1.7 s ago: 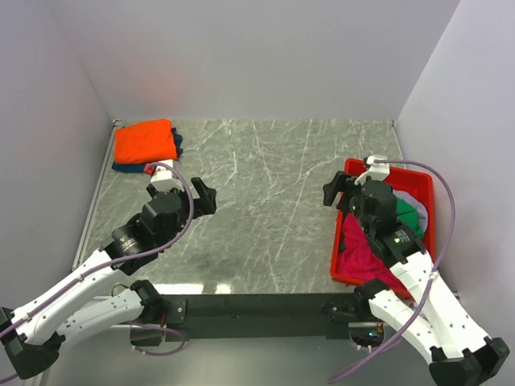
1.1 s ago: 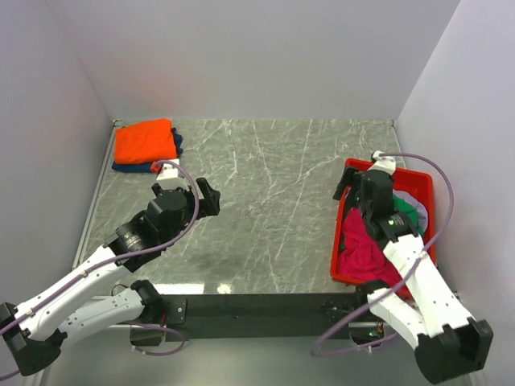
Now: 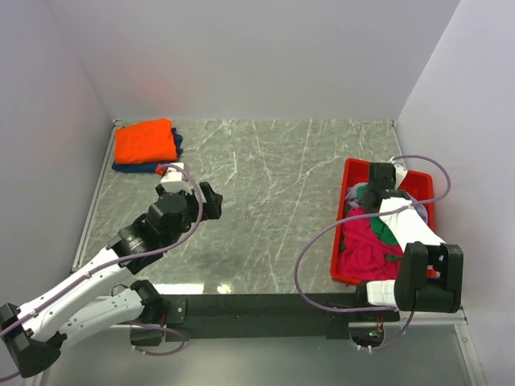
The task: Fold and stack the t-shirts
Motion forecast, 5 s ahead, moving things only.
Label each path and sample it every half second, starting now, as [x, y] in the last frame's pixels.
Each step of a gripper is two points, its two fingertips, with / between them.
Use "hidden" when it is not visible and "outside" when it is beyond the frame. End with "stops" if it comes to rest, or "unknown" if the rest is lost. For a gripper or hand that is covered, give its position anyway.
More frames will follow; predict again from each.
green t-shirt: [385, 218] [374, 197] [358, 179] [300, 194] [273, 224] [269, 237] [269, 237] [269, 237] [277, 235] [345, 183] [321, 165]
magenta t-shirt: [375, 252] [377, 251] [376, 252] [365, 255] [365, 256] [366, 257] [366, 257] [366, 257] [366, 255] [365, 252] [365, 251]
robot's left gripper: [192, 197]/[220, 196] [188, 198]/[217, 196] [187, 198]/[216, 197] [183, 199]/[212, 196] [175, 198]/[204, 194] stops
robot's right gripper: [366, 203]/[375, 208] [394, 180]/[394, 180] [350, 122]/[350, 122] [246, 147]/[246, 147] [195, 170]/[203, 165] [265, 190]/[288, 184] [276, 229]/[298, 222] [280, 239]/[297, 233] [292, 233]/[292, 233] [369, 143]/[369, 143] [378, 83]/[378, 83]

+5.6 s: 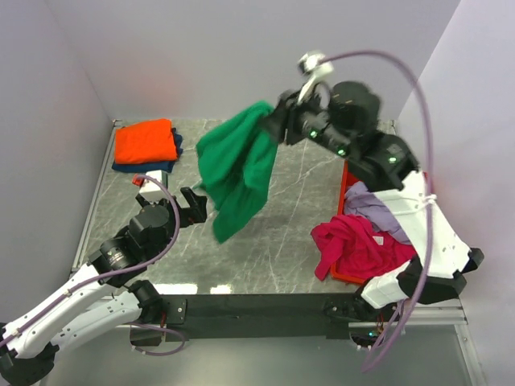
green t-shirt: [237, 167] [229, 231] [232, 234] [233, 234] [233, 234] [233, 234] [233, 234] [233, 234] [233, 234] [233, 234] [227, 233]
magenta t-shirt: [365, 251] [365, 252] [366, 253] [372, 248] [377, 249] [377, 251] [377, 245] stops
robot's left gripper: [176, 200]/[205, 197] [176, 200]/[205, 197] [176, 200]/[205, 197] [177, 200]/[206, 198] [180, 201]/[209, 199] [185, 209]/[215, 208] [190, 222]/[217, 218] [202, 226]/[225, 222] [204, 230]/[225, 226] [228, 220]/[228, 220] [206, 185]/[206, 185]
robot's right gripper: [259, 119]/[269, 115] [304, 228]/[330, 224] [318, 235]/[332, 234] [354, 210]/[354, 210] [398, 205]/[416, 213] [352, 185]/[376, 192] [282, 212]/[301, 208] [264, 225]/[282, 219] [260, 231]/[277, 225] [259, 233]/[276, 227] [250, 242]/[267, 236]

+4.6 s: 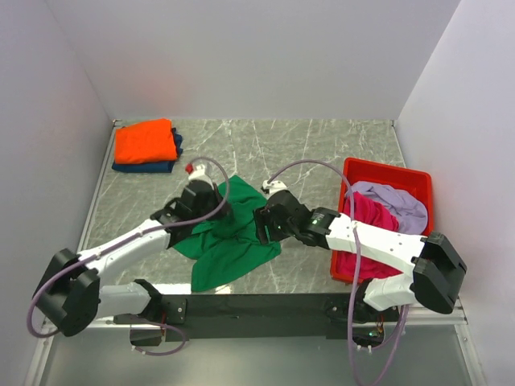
green t-shirt: [233, 234] [225, 233] [224, 233] [236, 229] [243, 231] [246, 239] stops
robot's left gripper: [229, 205]/[229, 205] [201, 188]/[201, 188] [198, 187]/[198, 187] [178, 167]/[178, 167] [200, 178]/[203, 177] [213, 203]/[234, 198] [231, 215]/[245, 213] [236, 216]/[251, 214] [238, 209]/[255, 207] [239, 214]/[256, 212] [239, 222]/[255, 219]
robot's right gripper: [257, 235]/[274, 228] [250, 245]/[267, 239] [260, 246]/[264, 245] [279, 216]/[279, 216] [288, 211]/[288, 211] [284, 221]/[284, 221] stops

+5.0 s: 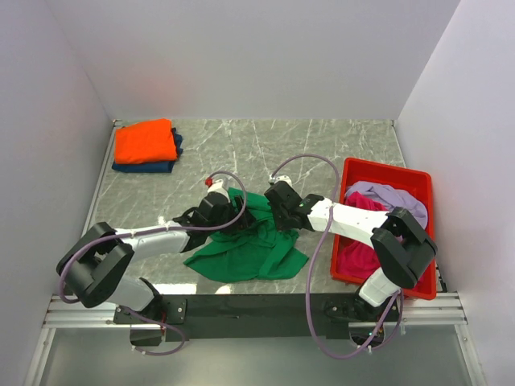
green t-shirt: [248, 240] [248, 240] [248, 240] [248, 240] [243, 237] [233, 237] [227, 238] [226, 238] [225, 227] [223, 208] [222, 188]
robot's left gripper: [238, 223]/[255, 219] [238, 225]/[254, 222] [244, 221]/[253, 219] [249, 220]/[249, 220] [200, 185]/[200, 185] [152, 189]/[152, 189] [137, 192]/[137, 192] [134, 193]/[134, 193] [134, 193]/[134, 193] [145, 181]/[145, 181] [122, 127]/[122, 127]
robot's right gripper: [281, 224]/[281, 224] [281, 224]/[281, 224] [281, 226]/[281, 226] [281, 226]/[281, 226] [274, 223]/[274, 223] [271, 228]/[288, 223] [287, 248]/[305, 244] [290, 249]/[305, 246] [292, 245]/[292, 245] [315, 199]/[315, 199] [345, 135]/[345, 135]

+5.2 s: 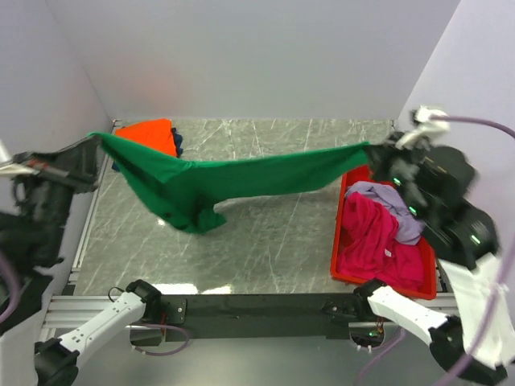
green t-shirt: [221, 179] [238, 196] [253, 201] [247, 118] [233, 171] [233, 168] [234, 156] [241, 148] [252, 149] [249, 181] [248, 181]
robot's left gripper: [97, 133]/[97, 133] [69, 132]/[69, 132] [167, 98]/[167, 98] [144, 56]/[144, 56] [105, 127]/[105, 127] [65, 125]/[65, 125] [160, 94]/[160, 94] [132, 41]/[132, 41] [171, 172]/[171, 172] [169, 201]/[169, 201] [166, 209]/[166, 209]
robot's right gripper: [368, 145]/[368, 145] [422, 145]/[422, 145] [347, 124]/[347, 124] [358, 91]/[358, 91] [371, 144]/[371, 144] [410, 147]/[410, 147] [342, 125]/[342, 125] [349, 74]/[349, 74] [325, 174]/[325, 174] [324, 195]/[324, 195] [325, 206]/[325, 206]

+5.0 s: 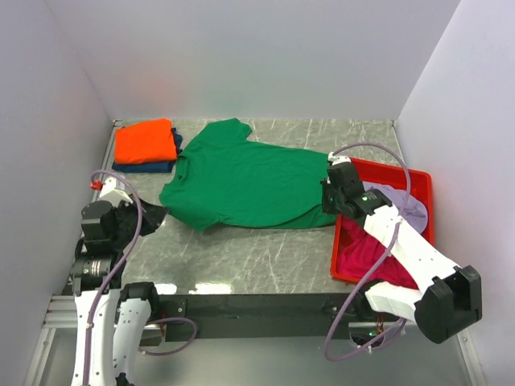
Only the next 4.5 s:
green t-shirt: [248, 181] [247, 188] stops
robot's left gripper: [167, 208]/[167, 208] [149, 225]/[167, 218] [158, 219]/[173, 211] [167, 200]/[183, 190] [163, 229]/[183, 213] [163, 247]/[177, 229] [164, 262]/[175, 246] [166, 270]/[174, 255] [168, 267]/[171, 261] [173, 260]/[173, 260]
robot's right gripper: [325, 205]/[325, 205] [314, 221]/[324, 219] [283, 224]/[293, 221] [252, 231]/[261, 228] [269, 222]/[279, 219] [281, 223]/[290, 222] [285, 221]/[295, 220] stops

